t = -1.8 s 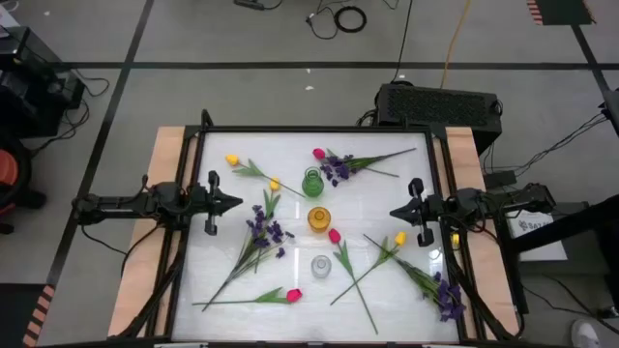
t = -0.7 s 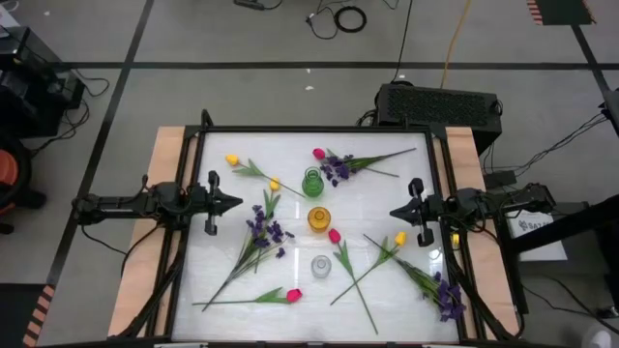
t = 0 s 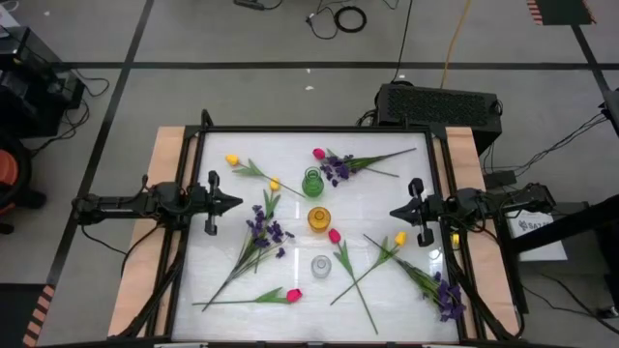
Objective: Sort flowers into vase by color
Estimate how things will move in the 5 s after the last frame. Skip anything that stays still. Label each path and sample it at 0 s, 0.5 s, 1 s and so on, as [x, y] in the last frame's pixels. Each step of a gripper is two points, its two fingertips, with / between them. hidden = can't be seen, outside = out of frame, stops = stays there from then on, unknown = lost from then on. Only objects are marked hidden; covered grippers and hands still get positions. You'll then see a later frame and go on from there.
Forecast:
robot's left gripper: [243, 202]/[243, 203] [243, 202]/[243, 203] [243, 202]/[243, 203] [243, 202]/[243, 203] [243, 202]/[243, 203] [243, 202]/[243, 203] [243, 200]/[243, 201] [243, 198]/[243, 200] [243, 193]/[243, 194] [251, 184]/[251, 186] [258, 184]/[258, 185]
robot's right gripper: [390, 214]/[390, 214] [390, 214]/[390, 214] [390, 213]/[390, 213] [390, 214]/[390, 214] [390, 214]/[390, 214] [389, 212]/[389, 212] [389, 198]/[389, 198] [375, 168]/[375, 168] [366, 185]/[367, 183] [362, 174]/[367, 164] [366, 169]/[369, 161]

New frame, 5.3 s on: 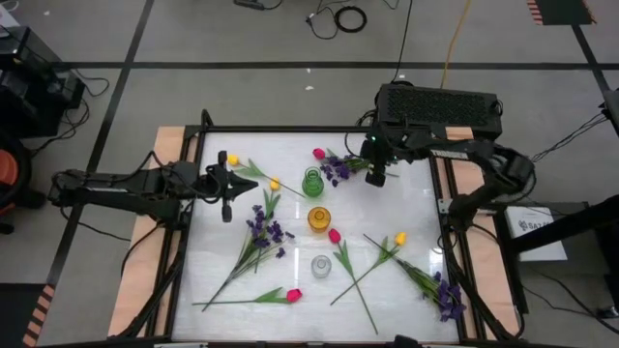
purple iris bunch: [352, 164] [354, 165] [355, 163] [356, 162] [356, 161] [357, 151] [355, 133] [342, 116] [323, 113] [305, 125] [303, 128]
pink tulip: [348, 163] [349, 162] [349, 162] [350, 161] [350, 160] [350, 153] [352, 146] stops
robot's left gripper: [258, 184]/[258, 185] [260, 186]/[260, 187] [260, 186]/[260, 187] [260, 186]/[260, 187] [260, 186]/[260, 187] [260, 185]/[260, 187] [261, 182]/[261, 183] [263, 178]/[263, 179] [274, 166]/[275, 179] [296, 163]/[297, 182] [305, 156]/[306, 175]
robot's right gripper: [367, 167]/[369, 159] [368, 169]/[368, 162] [369, 164]/[369, 161] [369, 166]/[371, 159] [371, 164]/[372, 160] [372, 159]/[372, 159] [372, 143]/[372, 143] [356, 126]/[356, 126] [321, 143]/[321, 143] [304, 156]/[304, 156] [304, 154]/[304, 154]

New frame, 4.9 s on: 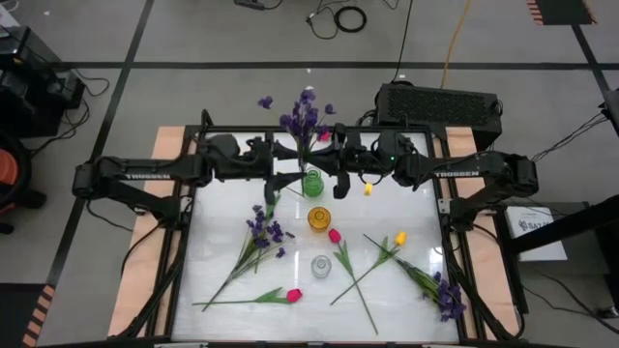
purple iris bunch: [303, 129] [302, 127] [301, 129] [299, 132] [299, 132] [298, 125] [308, 118] [317, 117] [318, 119] [321, 136] [320, 140]
robot's left gripper: [305, 156]/[306, 175] [304, 153]/[305, 167] [307, 159]/[307, 169] [309, 160]/[309, 171] [307, 162]/[307, 163] [304, 146]/[304, 146] [318, 144]/[318, 145] [319, 142]/[319, 143] [317, 145]/[318, 150] [310, 148]/[313, 158] [277, 156]/[280, 167]
robot's right gripper: [304, 155]/[304, 155] [304, 153]/[304, 153] [304, 154]/[304, 154] [304, 155]/[304, 155] [305, 158]/[305, 155] [341, 164]/[345, 151] [347, 174]/[351, 162] [350, 179]/[353, 169] [350, 180]/[353, 170] [350, 185]/[353, 175] [354, 193]/[357, 183]

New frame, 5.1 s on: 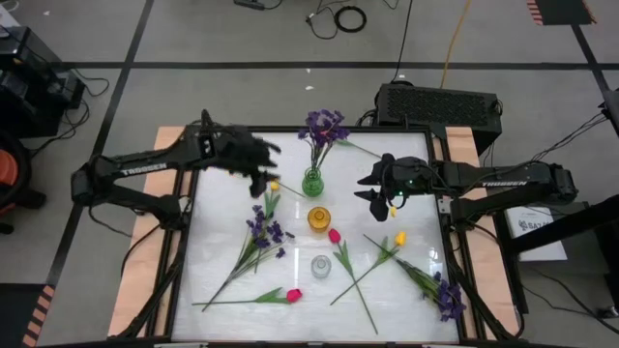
purple iris bunch: [252, 249] [252, 249] [252, 249] [252, 249] [252, 249] [251, 247] [251, 243] [248, 226] [245, 202] [246, 177] [269, 154]
robot's left gripper: [276, 168]/[278, 179] [266, 204]/[269, 216] [247, 251]/[250, 262] [232, 256]/[242, 276] [234, 249]/[247, 269] [239, 255]/[244, 263] [240, 252]/[241, 254] [232, 241]/[233, 242] [227, 230]/[227, 231] [235, 194]/[235, 195] [272, 173]/[272, 175]
robot's right gripper: [354, 193]/[357, 183] [355, 202]/[358, 193] [357, 214]/[359, 204] [358, 229]/[359, 218] [357, 231]/[359, 220] [357, 231]/[359, 220] [357, 231]/[359, 220] [356, 225]/[357, 213] [354, 218]/[355, 207] [345, 212]/[347, 200] [332, 193]/[334, 180]

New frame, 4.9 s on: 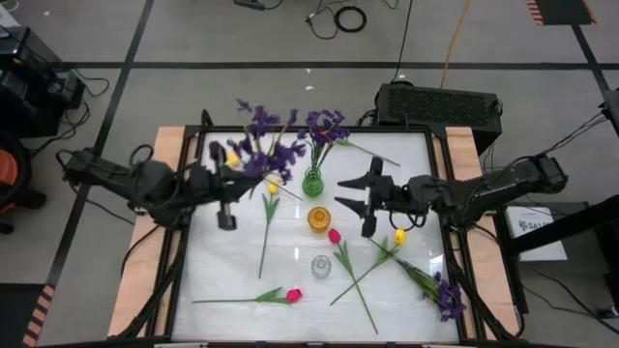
purple iris bunch: [263, 157] [292, 144] [303, 152] [300, 161] [291, 158] [288, 156] [286, 154] [282, 145] [281, 140] [286, 138] [292, 140]
robot's left gripper: [265, 175]/[265, 176] [300, 168]/[300, 169] [311, 174]/[311, 176] [315, 175]/[315, 183] [307, 164]/[307, 184] [311, 169]/[311, 187] [309, 160]/[310, 170] [306, 160]/[306, 161] [301, 150]/[301, 150] [303, 149]/[303, 150] [308, 150]/[308, 151]
robot's right gripper: [335, 196]/[337, 184] [310, 193]/[312, 173] [299, 186]/[302, 168] [302, 181]/[302, 180] [306, 183]/[306, 183] [307, 184]/[307, 184] [308, 186]/[308, 185] [326, 189]/[328, 175] [353, 199]/[356, 184] stops

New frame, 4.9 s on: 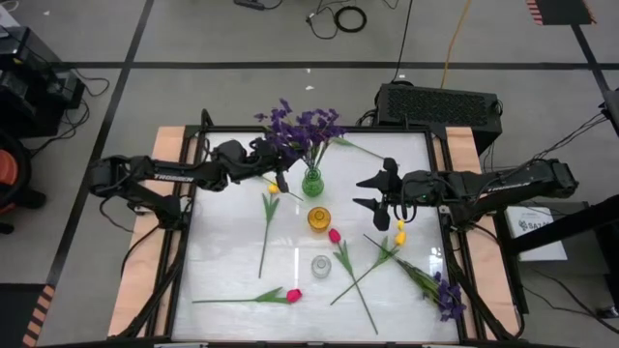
purple iris bunch: [291, 139] [298, 144] [296, 147] [292, 152] stops
purple iris bunch: [427, 283] [427, 283] [427, 283] [427, 283] [427, 283] [427, 283] [427, 283] [427, 283] [425, 275] [420, 262] [416, 249]
robot's left gripper: [307, 150]/[307, 150] [312, 157]/[312, 158] [309, 152]/[312, 163] [298, 153]/[302, 169] [267, 149]/[275, 167] [272, 175]/[274, 195] [277, 184]/[277, 204] [279, 191]/[279, 212] [283, 192]/[283, 213] [286, 194]/[285, 216] [294, 204]/[293, 228]
robot's right gripper: [353, 199]/[356, 186] [353, 199]/[356, 186] [353, 200]/[356, 187] [354, 200]/[357, 187] [363, 215]/[366, 202] [389, 250]/[394, 240] [411, 276]/[417, 262] [420, 286]/[429, 267] [422, 284]/[426, 275] [428, 280]/[428, 280] [413, 248]/[413, 248]

